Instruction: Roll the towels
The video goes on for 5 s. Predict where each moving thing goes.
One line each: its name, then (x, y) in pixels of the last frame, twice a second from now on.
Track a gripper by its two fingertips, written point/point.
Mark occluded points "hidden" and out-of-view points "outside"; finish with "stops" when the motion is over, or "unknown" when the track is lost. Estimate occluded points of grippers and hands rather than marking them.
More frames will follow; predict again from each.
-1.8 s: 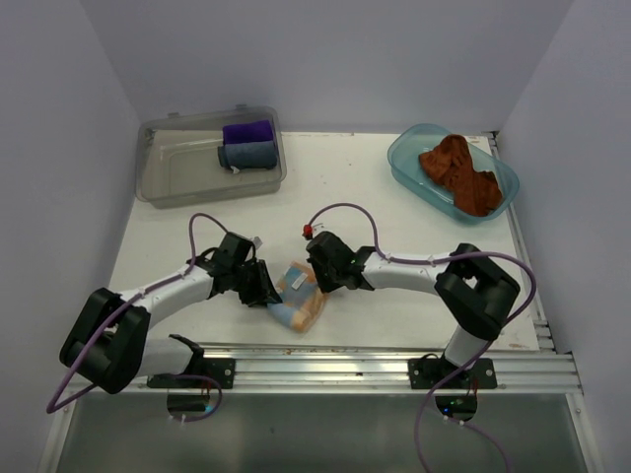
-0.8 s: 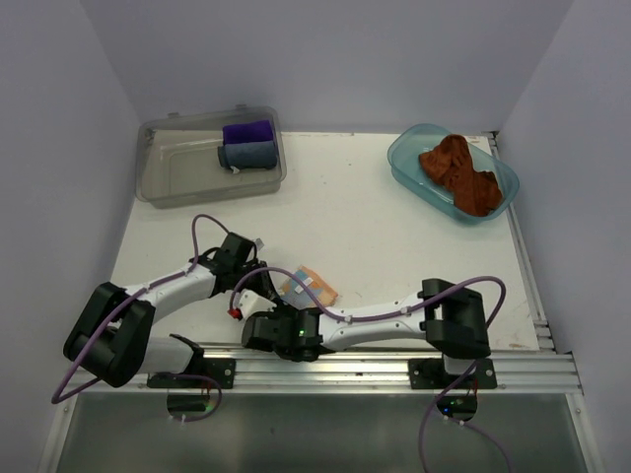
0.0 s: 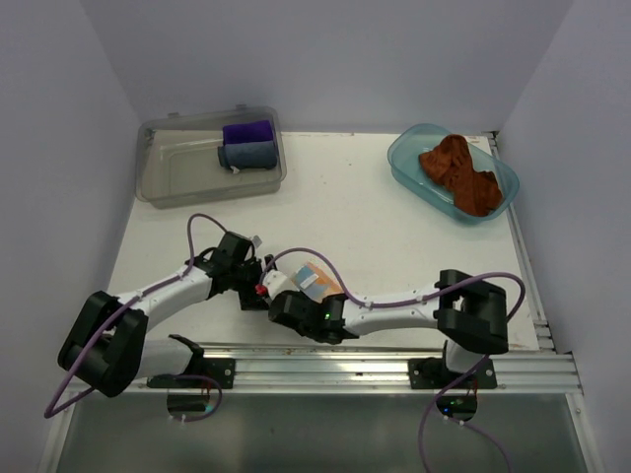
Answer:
robot's left gripper: (269, 307)/(290, 297) (270, 305)/(293, 294) (273, 304)/(294, 294) (277, 302)/(293, 293) (281, 301)/(289, 297) (281, 302)/(288, 298) (279, 303)/(288, 298) (267, 298)/(288, 285) (268, 298)/(290, 285) (278, 302)/(296, 292) (291, 298)/(294, 296)
robot's right gripper: (298, 313)/(298, 312) (298, 310)/(298, 310) (295, 311)/(296, 310) (292, 311)/(292, 311) (292, 309)/(305, 303) (277, 323)/(291, 306) (293, 315)/(294, 314) (300, 306)/(300, 306) (301, 307)/(302, 307) (301, 308)/(301, 308) (295, 307)/(310, 302)

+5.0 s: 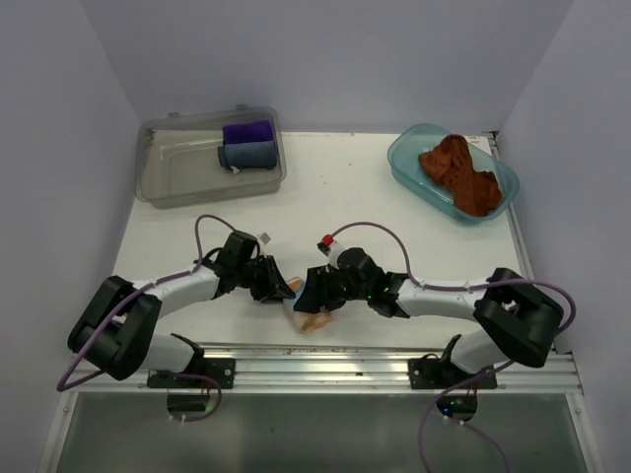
blue and orange patterned towel: (309, 304) (309, 304) (301, 300) (299, 300) (297, 300) (298, 297) (302, 297) (303, 300) (299, 306) stops
robot's left gripper: (291, 298)/(294, 296) (290, 298)/(294, 296) (284, 296)/(287, 295) (280, 301)/(283, 299) (280, 301)/(283, 299) (279, 302)/(284, 298) (270, 309)/(293, 293) (275, 309)/(296, 293) (281, 306)/(297, 293) stops
robot's right gripper: (295, 307)/(310, 302) (323, 304)/(335, 302) (317, 297)/(317, 297) (316, 293)/(324, 290) (284, 314)/(302, 295) (295, 313)/(296, 311) (303, 305)/(304, 303) (297, 308)/(299, 307) (290, 315)/(292, 314) (284, 308)/(302, 295) (277, 328)/(293, 306)

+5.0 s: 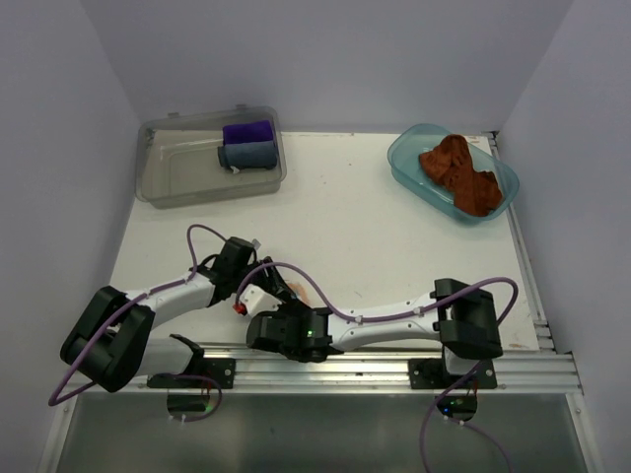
blue and orange patterned towel: (295, 307) (295, 307) (294, 306) (294, 301) (293, 299) (292, 300) (292, 300) (292, 300) (293, 300) (295, 300) (283, 279)
robot's left gripper: (282, 305)/(295, 295) (281, 305)/(294, 296) (278, 306)/(295, 293) (276, 298)/(296, 282) (278, 301)/(297, 285) (278, 301)/(297, 286) (272, 295)/(292, 281) (275, 297)/(295, 284) (281, 296)/(299, 284) (291, 295)/(299, 289) (282, 285)/(287, 280)
robot's right gripper: (278, 328)/(294, 306) (286, 330)/(301, 307) (292, 323)/(301, 312) (297, 316)/(305, 309) (293, 314)/(300, 309) (293, 314)/(300, 309) (292, 313)/(299, 308) (292, 313)/(299, 309) (291, 313)/(298, 308) (293, 314)/(300, 309) (305, 284)/(330, 271)

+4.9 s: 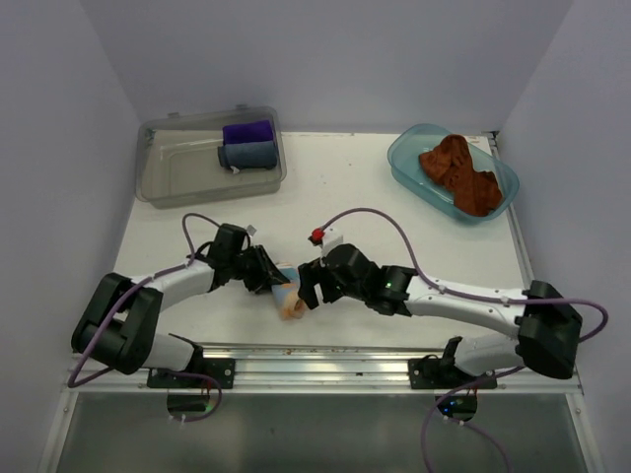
blue and orange patterned towel: (288, 292) (252, 204) (232, 164) (248, 161) (254, 164) (252, 172) (252, 178) stops
robot's left gripper: (283, 286)/(288, 282) (256, 213)/(261, 208) (221, 158)/(224, 152) (243, 161)/(244, 154) (248, 164)/(248, 157) (246, 177)/(247, 162) (246, 177)/(248, 155) (243, 182)/(245, 155) (247, 176)/(254, 153) (247, 172)/(256, 150) (254, 141)/(275, 127)
robot's right gripper: (300, 293)/(324, 279) (338, 276)/(367, 267) (338, 281)/(367, 273) (335, 286)/(363, 279) (339, 288)/(368, 281) (341, 288)/(369, 281) (342, 287)/(371, 281) (343, 287)/(371, 281) (343, 286)/(372, 280) (356, 261)/(389, 256) (439, 184)/(468, 198)

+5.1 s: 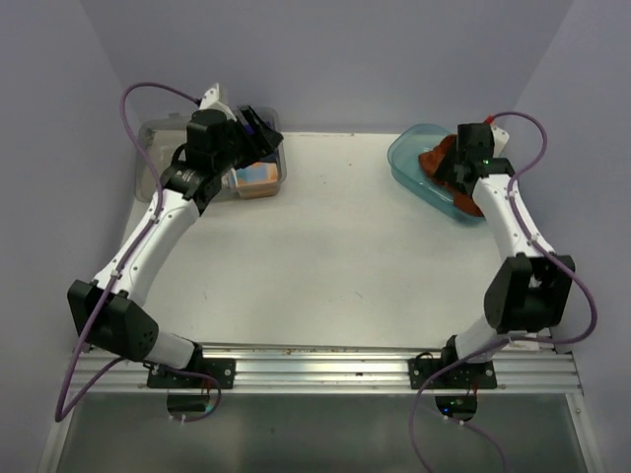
rust brown towel: (461, 176) (461, 176) (461, 176) (451, 137) (387, 190) (322, 255) (322, 255) (319, 221) (310, 186) (310, 219) (311, 252)
robot's left gripper: (258, 148)/(280, 136) (246, 193)/(272, 189) (245, 211)/(271, 207) (249, 212)/(275, 209) (216, 201)/(242, 192) (243, 250)/(270, 246) (270, 271)/(286, 270) (277, 216)/(277, 216) (221, 159)/(222, 159) (226, 251)/(253, 244) (205, 273)/(231, 260)
robot's right gripper: (447, 179)/(474, 193) (457, 177)/(476, 189) (464, 181)/(464, 181) (463, 86)/(463, 86) (367, 160)/(369, 160) (371, 254)/(390, 255) (360, 277)/(375, 277) (367, 220)/(367, 220) (422, 165)/(422, 165) (402, 225)/(418, 227) (394, 257)/(414, 259)

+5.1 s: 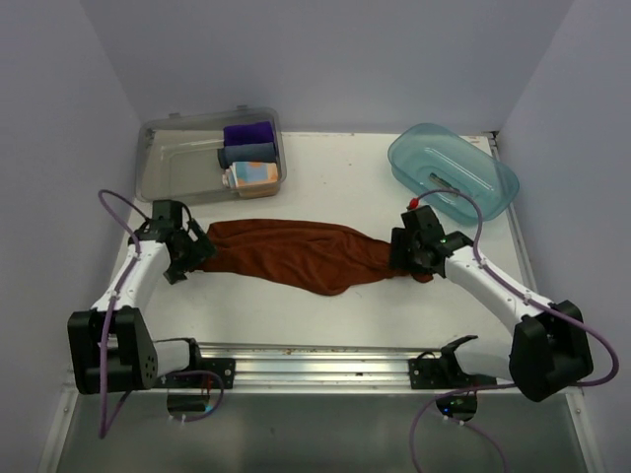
rust brown towel: (311, 254) (311, 254) (311, 254) (311, 243) (318, 244) (320, 243) (320, 242) (314, 231) (306, 219) (311, 238) (314, 251)
robot's left gripper: (187, 276)/(213, 257) (203, 270)/(212, 261) (208, 256)/(208, 256) (205, 242)/(205, 242) (205, 230)/(205, 230) (211, 233)/(211, 233) (210, 232)/(210, 232) (210, 231)/(210, 231) (184, 145)/(184, 145) (202, 251)/(202, 251) (204, 272)/(204, 272)
robot's right gripper: (390, 266)/(410, 269) (384, 278)/(406, 283) (391, 266)/(403, 270) (406, 235)/(406, 235) (399, 196)/(408, 198) (392, 245)/(409, 249) (398, 262)/(416, 269) (407, 257)/(407, 257) (435, 136)/(435, 136) (425, 256)/(442, 264) (414, 287)/(431, 297)

